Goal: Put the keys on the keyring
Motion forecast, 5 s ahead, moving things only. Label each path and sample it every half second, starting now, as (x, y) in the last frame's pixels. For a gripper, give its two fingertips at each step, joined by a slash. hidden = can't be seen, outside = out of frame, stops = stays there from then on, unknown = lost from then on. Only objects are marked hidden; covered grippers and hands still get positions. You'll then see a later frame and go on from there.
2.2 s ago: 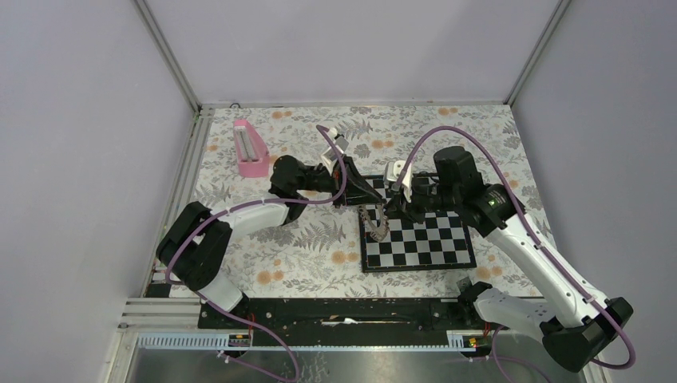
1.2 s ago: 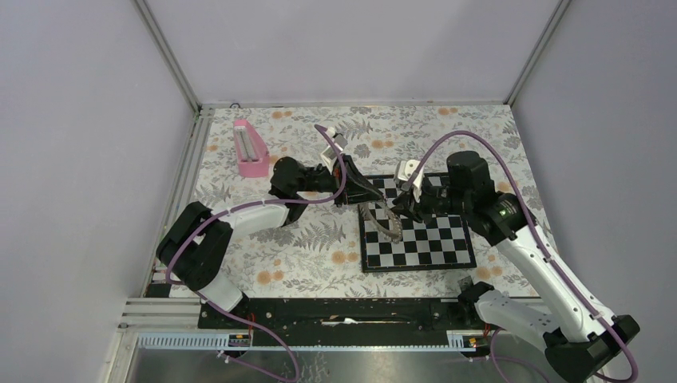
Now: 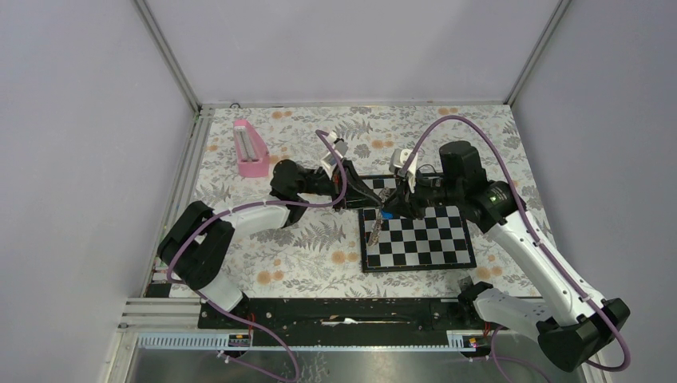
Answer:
robot's right gripper: (383, 208)/(384, 204) (388, 207)/(388, 207) (390, 207)/(390, 207) (392, 209)/(392, 209) (392, 209)/(392, 209) (391, 210)/(391, 208) (392, 216)/(394, 206) (388, 219)/(390, 208) stops

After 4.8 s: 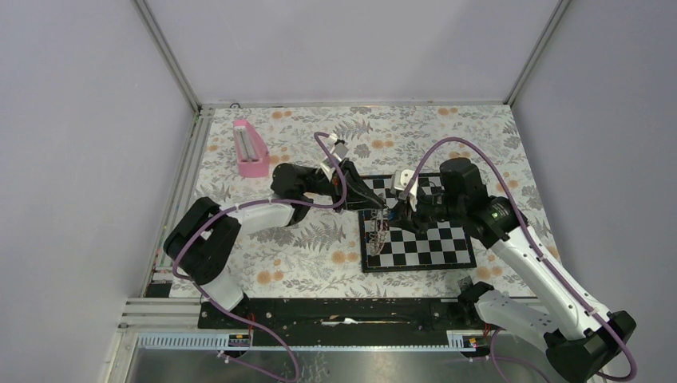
robot's right gripper: (387, 222)/(388, 215) (386, 223)/(387, 216) (390, 219)/(392, 213) (398, 211)/(398, 211) (398, 211)/(398, 211) (393, 213)/(393, 213) (386, 213)/(386, 213) (387, 214)/(387, 214) (390, 214)/(390, 214) (393, 211)/(393, 211) (394, 208)/(394, 208)

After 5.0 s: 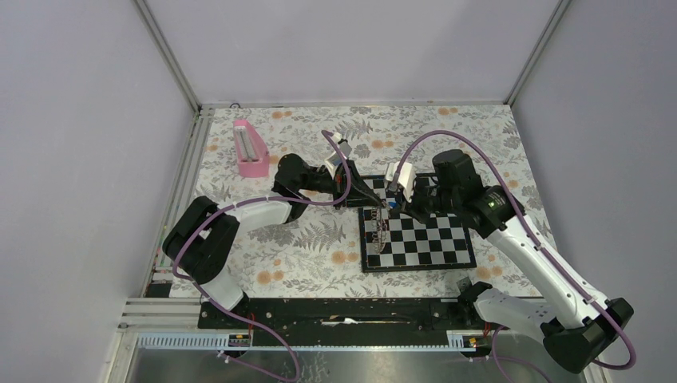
large flat metal keyring: (381, 230) (379, 228) (379, 225) (381, 218) (353, 214) (326, 221) (309, 233) (315, 236) (319, 229) stops
robot's left gripper: (381, 202)/(381, 202) (381, 203)/(381, 203) (381, 203)/(381, 203) (375, 187)/(371, 201) (329, 154)/(335, 173) (264, 126)/(290, 137) (255, 124)/(283, 134) (253, 125)/(282, 136) (254, 127)/(282, 139) stops
robot's right gripper: (394, 208)/(394, 208) (392, 207)/(392, 207) (391, 203)/(391, 203) (389, 194)/(389, 194) (363, 192)/(363, 192) (324, 211)/(324, 211) (318, 214)/(318, 214) (330, 203)/(330, 203) (336, 204)/(336, 204) (345, 202)/(346, 196) (348, 202)/(350, 186)

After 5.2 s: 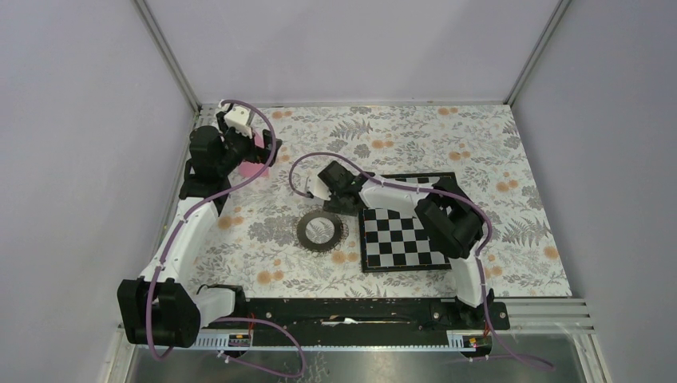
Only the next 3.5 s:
robot's left gripper: (252, 129)/(280, 140) (239, 124)/(271, 131) (248, 120)/(278, 128) (260, 134)/(287, 147) (248, 137)/(278, 145) (246, 146)/(275, 152) (246, 150)/(275, 155) (244, 152)/(273, 156)
robot's right gripper: (352, 206)/(355, 186) (355, 184)/(368, 158) (399, 149)/(427, 131) (434, 153)/(468, 146) (435, 159)/(469, 151) stops

